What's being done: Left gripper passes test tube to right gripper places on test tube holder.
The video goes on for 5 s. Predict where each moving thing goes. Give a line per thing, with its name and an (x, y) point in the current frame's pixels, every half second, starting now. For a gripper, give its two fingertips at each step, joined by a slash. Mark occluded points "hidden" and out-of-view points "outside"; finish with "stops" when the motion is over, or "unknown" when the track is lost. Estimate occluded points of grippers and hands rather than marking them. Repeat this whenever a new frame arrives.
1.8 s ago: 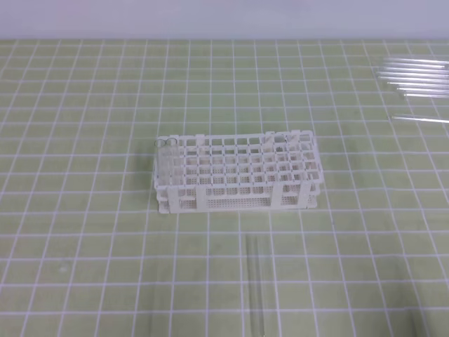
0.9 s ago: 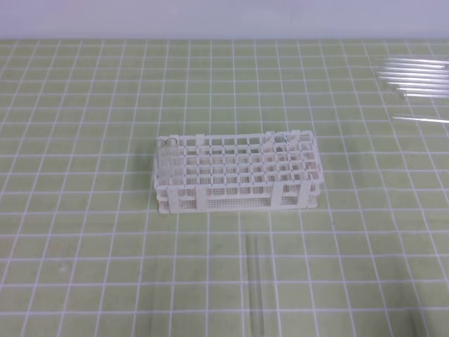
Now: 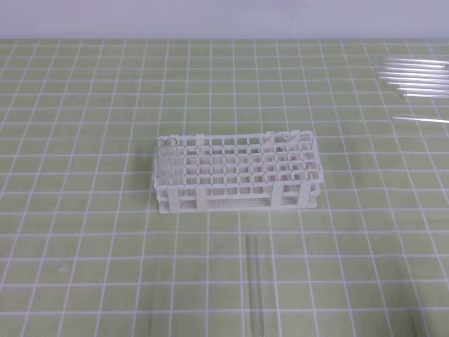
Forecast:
left gripper: outside outside outside (51, 232)/(61, 244) (112, 208)/(122, 215) (204, 234)/(213, 238) (257, 279)/(266, 282) (241, 292)/(278, 301) (237, 307)/(282, 317) (246, 322)/(291, 329) (248, 325)/(285, 331)

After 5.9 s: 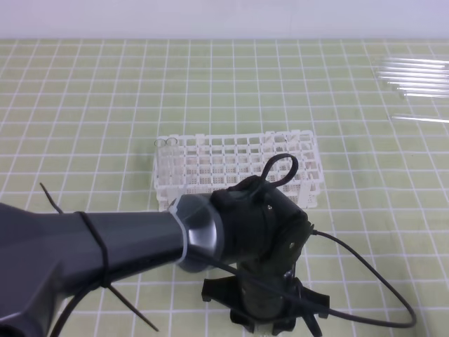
clear glass test tube: (257, 286) (256, 286) (255, 285) hidden (271, 252) (239, 255) (254, 270) (266, 285) (271, 297) (284, 306) (300, 278)
left gripper: (252, 331)/(274, 333) (250, 332)/(267, 333) (251, 306)/(267, 309) (250, 277)/(266, 283) (236, 293)/(251, 304) (203, 287)/(218, 304) (219, 295)/(232, 314) (230, 306)/(242, 326) (231, 317)/(243, 333) (244, 328)/(257, 335) (262, 304)/(276, 322)

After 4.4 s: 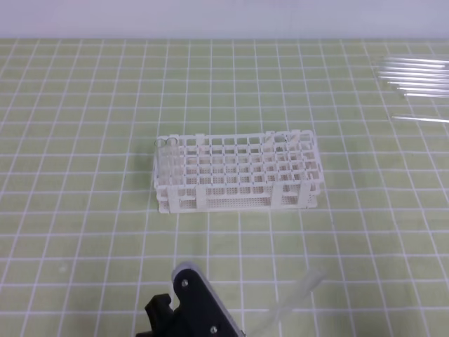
clear glass test tube: (281, 311) (297, 284) (295, 261) (283, 237) (275, 216) (281, 209) (273, 200) (264, 186) (264, 171) (258, 168) (255, 165)
left gripper: (241, 333)/(253, 336) (259, 309)/(272, 325) (259, 292)/(273, 309) (250, 273)/(266, 288) (245, 256)/(262, 269) (252, 249)/(269, 262) (248, 243)/(265, 255) (242, 227)/(260, 237) (243, 217)/(261, 227) (241, 215)/(259, 224) (238, 213)/(257, 221)
right gripper: outside outside (435, 239)/(446, 213) (388, 218)/(405, 188) (348, 199)/(369, 167) (334, 185)/(350, 155) (312, 164)/(327, 137) (306, 152)/(320, 125) (280, 159)/(291, 132) (273, 149)/(284, 124) (267, 146)/(279, 122)

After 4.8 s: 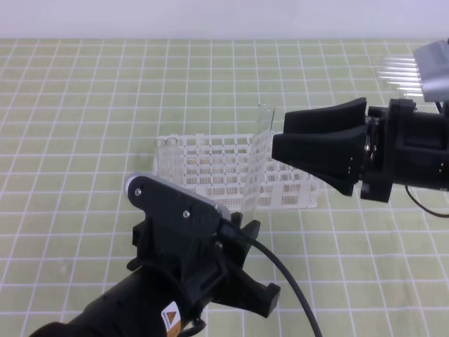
clear glass test tube: (256, 166) (252, 163) (249, 160) (247, 158) (244, 157) (243, 155) (242, 153) (242, 153) (245, 152) (249, 150) (250, 148)
left gripper: (239, 214)/(257, 223) (236, 211)/(255, 219) (234, 209)/(253, 216) (232, 207)/(251, 215) (230, 205)/(250, 213) (228, 204)/(248, 211) (227, 203)/(247, 211) (222, 200)/(248, 209) (181, 179)/(227, 192) (95, 175)/(151, 189) (28, 204)/(76, 216)
right gripper: (274, 147)/(285, 123) (254, 143)/(266, 121) (239, 138)/(252, 118) (236, 131)/(248, 111) (234, 125)/(244, 105) (228, 132)/(235, 118) (226, 135)/(231, 124) (225, 135)/(230, 124) (227, 133)/(232, 121) (230, 131)/(236, 117) (231, 131)/(237, 116)

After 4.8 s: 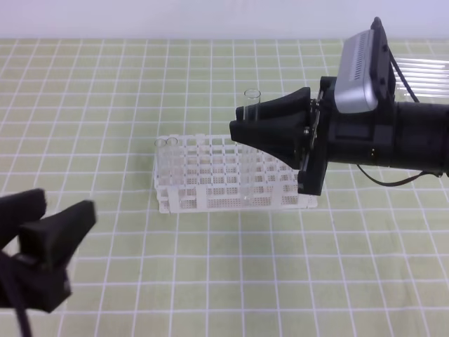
clear glass test tube: (250, 149) (251, 147) (253, 146) (256, 145) (253, 125) (246, 92) (227, 95) (206, 118) (193, 135) (189, 145) (188, 151)
left gripper: (41, 193)/(91, 206) (12, 217)/(58, 227) (0, 226)/(44, 235) stops
right gripper: (230, 131)/(236, 117) (232, 130)/(238, 115) (234, 129)/(240, 114) (236, 128)/(243, 113) (234, 104)/(244, 93) (231, 66)/(246, 59) (216, 62)/(233, 58) (194, 82)/(211, 78) (178, 101)/(194, 95) (173, 113)/(189, 106) (173, 119)/(188, 112)

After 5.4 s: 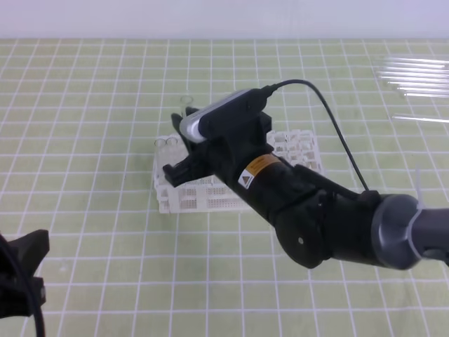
clear glass test tube: (189, 149) (193, 148) (190, 149) (187, 152) (187, 154) (187, 156) (187, 159) hidden (191, 175) stops
right gripper: (174, 117)/(189, 110) (178, 115)/(194, 108) (175, 117)/(191, 110) (172, 121)/(187, 113) (172, 123)/(187, 115) (172, 126)/(187, 118) (171, 128)/(187, 120) (168, 125)/(191, 111) (168, 100)/(194, 85) outside outside

